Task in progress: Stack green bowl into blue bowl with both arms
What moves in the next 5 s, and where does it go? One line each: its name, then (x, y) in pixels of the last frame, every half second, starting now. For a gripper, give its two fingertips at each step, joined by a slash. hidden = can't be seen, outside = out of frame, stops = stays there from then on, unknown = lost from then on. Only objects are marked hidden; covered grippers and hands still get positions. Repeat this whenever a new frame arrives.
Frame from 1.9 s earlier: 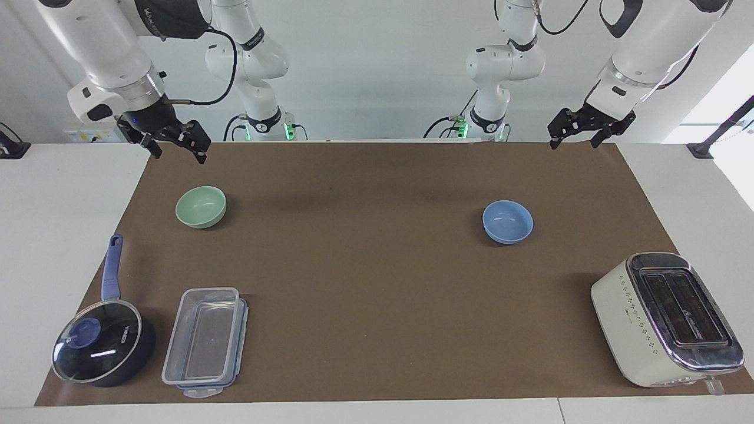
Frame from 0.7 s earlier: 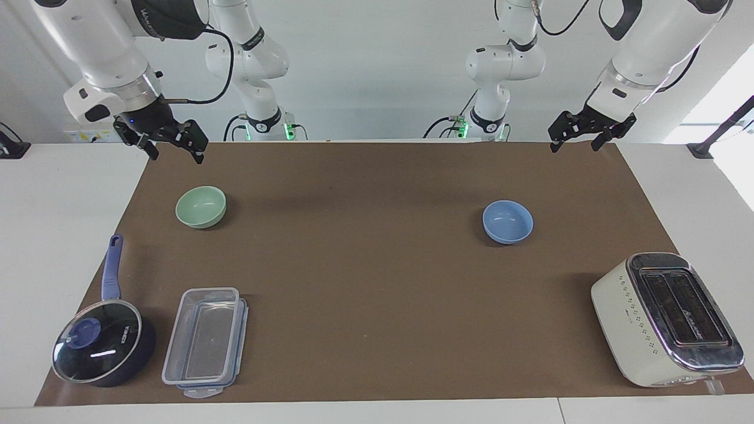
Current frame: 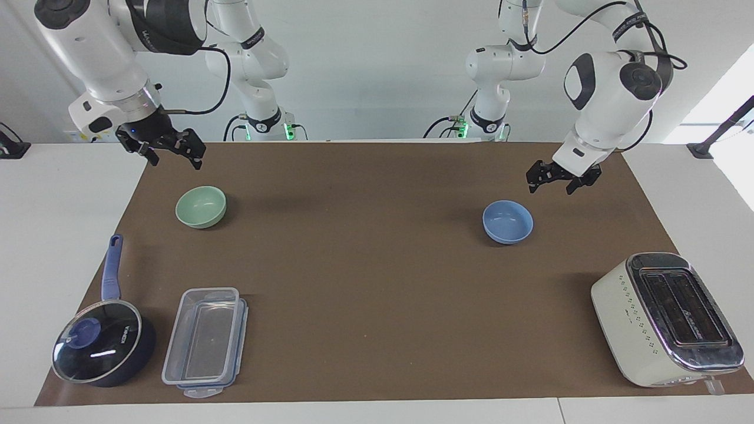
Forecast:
green bowl: (200, 207) (200, 207) (200, 207) (200, 207) (200, 207) (194, 203) (198, 198) (231, 196) (288, 193) (335, 197) (361, 204)
blue bowl: (508, 221) (508, 221) (508, 221) (505, 220) (506, 215) (428, 208) (374, 209) (366, 214) stops
robot's left gripper: (530, 201)/(563, 202) (518, 218)/(546, 220) (516, 220)/(539, 222) (526, 222)/(528, 222) (524, 216)/(525, 216) (428, 205)/(429, 205) (385, 208)/(386, 208) (385, 212)/(388, 212) (418, 204)/(446, 201) (512, 195)/(545, 195) (542, 158)/(579, 159)
robot's right gripper: (151, 166)/(190, 169) (152, 179)/(185, 180) (152, 198)/(184, 199) (160, 208)/(191, 208) (173, 207)/(191, 207) (175, 204)/(177, 204) (162, 199)/(164, 199) (204, 199)/(206, 198) (286, 193)/(288, 193) (332, 203)/(333, 203) (342, 203)/(343, 203)

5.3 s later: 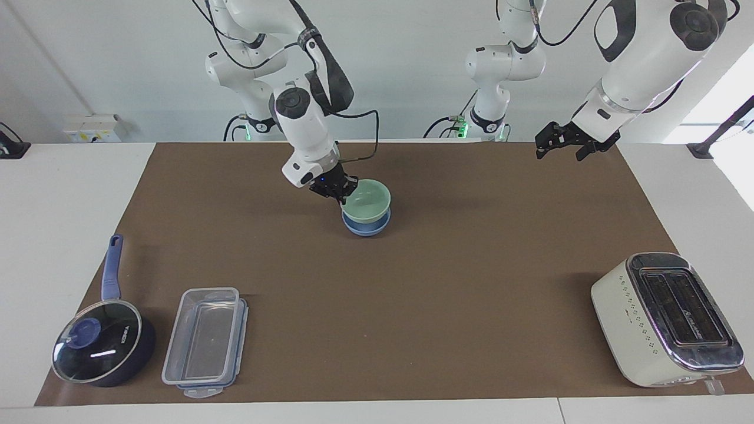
robot's left gripper: (543, 156)/(580, 158) (544, 156)/(582, 159) (552, 157)/(592, 158) (555, 156)/(595, 158) (561, 158)/(602, 159) stops
robot's right gripper: (340, 203)/(342, 203) (341, 205)/(342, 205) (343, 205)/(345, 205) (346, 208)/(347, 207) (343, 209)/(349, 208) (321, 213)/(350, 207) (247, 208)/(280, 205) (190, 194)/(227, 194) (167, 186)/(208, 188) (164, 173)/(206, 175) (157, 170)/(198, 174)

